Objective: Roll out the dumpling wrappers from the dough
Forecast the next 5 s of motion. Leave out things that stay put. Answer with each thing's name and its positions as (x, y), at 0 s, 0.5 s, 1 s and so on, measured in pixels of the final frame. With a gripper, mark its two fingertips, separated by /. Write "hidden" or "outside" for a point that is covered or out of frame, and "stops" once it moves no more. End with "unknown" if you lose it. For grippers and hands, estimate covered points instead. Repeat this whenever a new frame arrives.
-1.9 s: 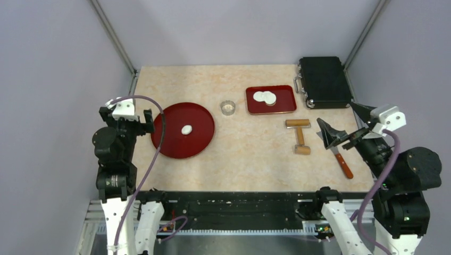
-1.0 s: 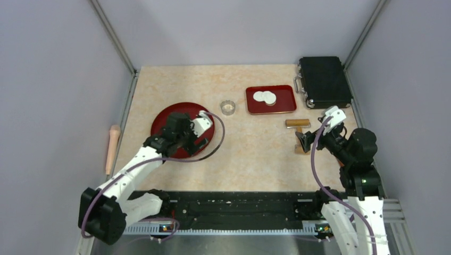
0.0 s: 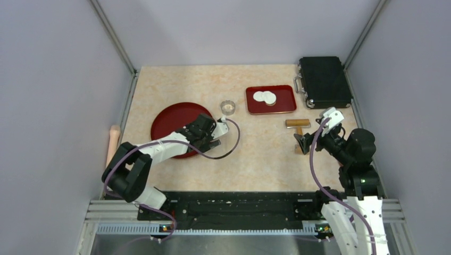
round red plate: (183, 130) (195, 139) (218, 151) (230, 156) (230, 156) (230, 156) (231, 157) (237, 155) (247, 152) stops
white dough ball: hidden (195, 135) hidden (233, 155) (233, 155) (233, 155) (234, 155) (241, 154) (251, 151) stops
double-ended wooden roller: (300, 135) (300, 135) (300, 135) (300, 135) (300, 135) (301, 135) (303, 125) (303, 115) (298, 115) (286, 121) (281, 126)
robot's left gripper: (195, 129)/(203, 145) (212, 135)/(216, 153) (246, 144)/(245, 163) (263, 124)/(267, 144) (200, 106)/(213, 121) (196, 133)/(207, 147) (205, 136)/(208, 139) (216, 134)/(216, 134) (221, 120)/(233, 131) (228, 85)/(240, 101) (259, 116)/(269, 124)
robot's right gripper: (295, 133)/(316, 119) (296, 131)/(317, 118) (303, 129)/(323, 119) (300, 131)/(319, 123) (296, 134)/(311, 130) (298, 138)/(304, 135) (300, 132)/(304, 130) (301, 112)/(305, 110) (294, 117)/(299, 115) (280, 122)/(283, 118) (279, 129)/(282, 124)

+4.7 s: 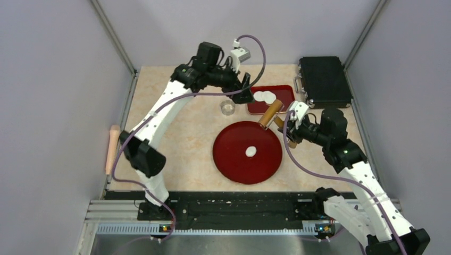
double-ended wooden roller: (280, 124) (283, 128) (280, 129) (277, 130) (274, 131) (264, 120) (253, 109) (245, 100) (256, 109) stops
robot's left gripper: (244, 91)/(255, 101) (266, 119)/(276, 129) (250, 97)/(262, 105) (268, 117)/(279, 129) (273, 126)/(276, 129) (238, 85)/(241, 87) (236, 100)/(237, 102) (240, 98)/(240, 99) (254, 108)/(254, 109) stops
robot's right gripper: (279, 127)/(282, 122) (278, 130)/(281, 126) (277, 131)/(279, 126) (276, 131)/(278, 126) (276, 132)/(279, 127) (283, 101)/(298, 83) (277, 103)/(279, 97) (273, 106)/(276, 98) (265, 109)/(267, 103) (263, 109)/(263, 107) (261, 113)/(262, 110)

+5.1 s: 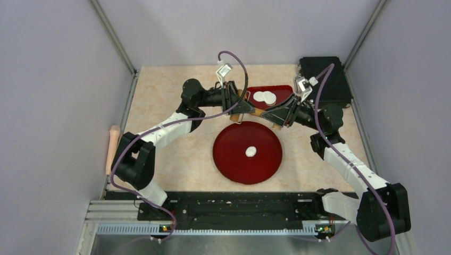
white dough ball: (251, 151) (251, 151) (251, 151) (251, 151) (251, 151) (253, 150) (267, 144) hidden hidden hidden (254, 146)
double-ended wooden roller: (256, 112) (259, 114) (262, 116) (264, 117) (264, 120) (255, 153) (245, 164) (245, 164) (245, 164) (245, 161) (243, 139)
robot's left gripper: (255, 108)/(255, 110) (248, 97)/(250, 102) (227, 87)/(233, 99) (248, 100)/(252, 118) (257, 121)/(258, 136) (251, 121)/(251, 121) (240, 111)/(240, 112) (209, 107)/(215, 114) (198, 106)/(208, 116) (197, 104)/(207, 114) (200, 82)/(207, 101)
robot's right gripper: (261, 113)/(261, 111) (260, 109)/(262, 107) (266, 104)/(269, 100) (264, 116)/(266, 112) (263, 119)/(265, 114) (263, 121)/(270, 107) (268, 134)/(274, 117) (252, 154)/(255, 137) (244, 166)/(243, 152) (243, 164)/(243, 163) (243, 136)/(243, 132)

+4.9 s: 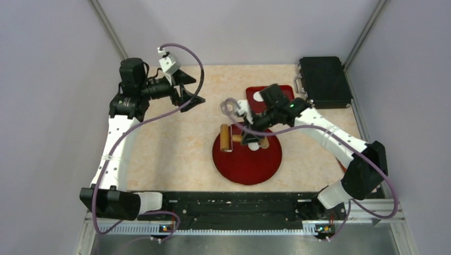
double-ended wooden roller: (243, 139) (246, 139) (250, 139) (253, 134) (250, 113) (249, 112) (249, 110) (250, 111) (250, 113) (252, 123) (255, 132)
robot's left gripper: (197, 81)/(205, 99) (230, 104)/(227, 131) (242, 121)/(238, 145) (246, 130)/(245, 138) (240, 115)/(241, 120) (242, 115)/(243, 119) (243, 113)/(243, 117) (244, 114)/(245, 117) (243, 108)/(246, 119) (205, 83)/(218, 96) (205, 118)/(218, 128)
robot's right gripper: (241, 142)/(241, 139) (244, 137)/(242, 136) (247, 139)/(245, 138) (250, 137)/(249, 136) (270, 116)/(270, 102) (265, 111)/(268, 100) (250, 122)/(250, 113) (250, 118)/(250, 114) (250, 118)/(251, 115) (270, 115)/(273, 109) (275, 129)/(276, 123)

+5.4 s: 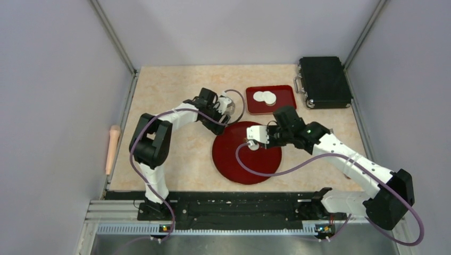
robot's left gripper: (213, 126)/(223, 133) (224, 128)/(224, 128) stops
robot's right gripper: (269, 139)/(269, 133) (264, 140)/(263, 134) (264, 142)/(263, 137) (261, 143)/(260, 137) (260, 145)/(260, 139) (261, 147)/(260, 141) (261, 149)/(260, 143) (262, 151)/(261, 145) (262, 153)/(261, 147) (262, 155)/(261, 149) (263, 157)/(262, 151)

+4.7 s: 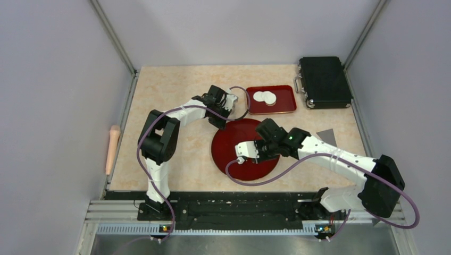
robot's right gripper: (263, 156)/(261, 150) (263, 158)/(262, 152) (263, 160)/(261, 155) (258, 170)/(256, 164) (254, 159)/(253, 153) (258, 146)/(258, 140) (257, 143)/(257, 137) (257, 148)/(257, 142) (258, 141)/(259, 135) (266, 149)/(266, 143) (269, 158)/(267, 153)

